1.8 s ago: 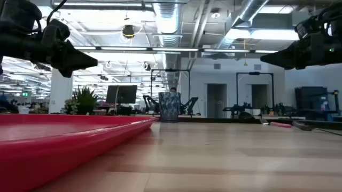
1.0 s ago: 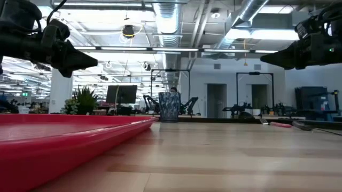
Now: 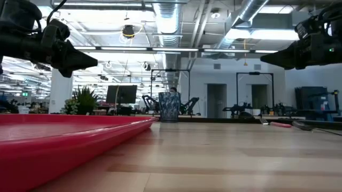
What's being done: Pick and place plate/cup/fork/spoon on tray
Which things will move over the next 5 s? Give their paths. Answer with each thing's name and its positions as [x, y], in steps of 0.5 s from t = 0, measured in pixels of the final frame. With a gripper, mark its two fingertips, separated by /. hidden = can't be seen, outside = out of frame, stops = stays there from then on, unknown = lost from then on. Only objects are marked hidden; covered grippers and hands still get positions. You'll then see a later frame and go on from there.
red plastic tray: [56, 139] [56, 139] [56, 139] [56, 139] [56, 139] [56, 139] [56, 139] [56, 139] [61, 141] [80, 144] [136, 138]
robot's right gripper: [262, 61]/[261, 61] [261, 59]/[261, 59] [266, 23]/[266, 24] [246, 19]/[246, 19] [201, 44]/[201, 44] [164, 78]/[167, 83] [155, 102]/[168, 110] [148, 115]/[163, 123] [144, 123]/[154, 128] [151, 124]/[157, 126] [172, 111]/[176, 112]

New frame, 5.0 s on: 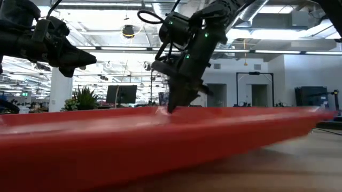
red plastic tray: [136, 138] [160, 129] [184, 121] [171, 125] [167, 129] stops
robot's left gripper: [95, 62]/[94, 61] [95, 62]/[94, 61] [95, 62]/[94, 61] [95, 65]/[95, 63] [95, 67]/[95, 66] [95, 68]/[95, 67] [95, 68]/[95, 67] [95, 71]/[94, 70] stops
robot's right gripper: [172, 111]/[176, 112] [165, 92]/[167, 92] [159, 93]/[160, 92] [144, 104]/[144, 103] [136, 115]/[137, 113] [139, 116]/[140, 113] [139, 106]/[140, 103] [137, 93]/[137, 93] [145, 61]/[145, 61] [199, 95]/[199, 95] [215, 128]/[215, 128]

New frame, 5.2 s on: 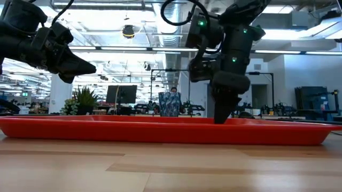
robot's right gripper: [220, 129]/[220, 129] [220, 129]/[220, 129] [217, 128]/[217, 128] [213, 125]/[213, 125] [208, 92]/[208, 92] [226, 90]/[226, 91] [272, 99]/[274, 100] [314, 116]/[322, 116] [317, 126]/[326, 125] [312, 131]/[318, 131] [309, 130]/[310, 130]

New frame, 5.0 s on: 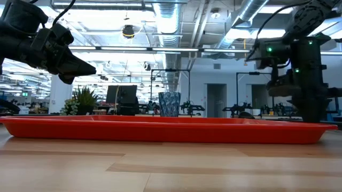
metal fork: hidden [268, 93] [261, 105] [255, 118] [250, 126] stops
robot's left gripper: [95, 73]/[94, 72] [95, 73]/[94, 72] [95, 73]/[94, 72] [95, 73]/[94, 72] [95, 73]/[94, 72] [95, 73]/[94, 72] [95, 73]/[94, 72] [95, 73]/[94, 72] [95, 73]/[94, 72] [95, 69]/[94, 69] [113, 63]/[113, 63]
robot's right gripper: [309, 130]/[310, 130] [256, 91]/[257, 91] [244, 119]/[245, 119] [251, 125]/[252, 125] [247, 126]/[251, 125] [246, 126]/[250, 125] [248, 125]/[253, 125] [248, 125]/[253, 124] [235, 94]/[235, 94] [207, 69]/[208, 70] [205, 58]/[205, 58]

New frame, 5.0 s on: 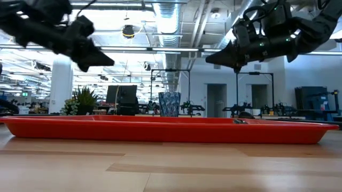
blue faceted cup: [169, 107] [169, 107] [169, 107] [169, 107] [169, 107] [160, 93] [130, 79] [114, 89] [110, 99] [109, 101] [111, 103]
robot's left gripper: [113, 63]/[113, 63] [146, 73]/[146, 73] [165, 79]/[165, 79] [166, 84]/[166, 86] [166, 93]/[166, 94] [161, 83]/[161, 83] [131, 59]/[131, 59] [114, 69]/[114, 69] [117, 82]/[117, 82] stops

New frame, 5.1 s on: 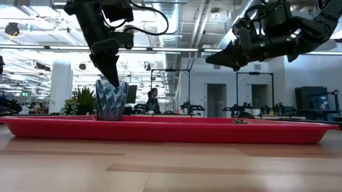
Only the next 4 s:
robot's left gripper: [116, 86]/[116, 86] [117, 86]/[117, 86] [117, 84]/[117, 84] [116, 69]/[117, 68] [121, 37]/[121, 36] [111, 34]/[111, 34] [100, 40]/[100, 40] [100, 44]/[100, 44] [98, 49]/[98, 49]
robot's right gripper: [205, 59]/[206, 59] [205, 59]/[206, 59] [205, 59]/[206, 59] [206, 59]/[206, 59] [206, 60]/[206, 60] [207, 66]/[207, 66] [248, 79]/[248, 79] outside outside

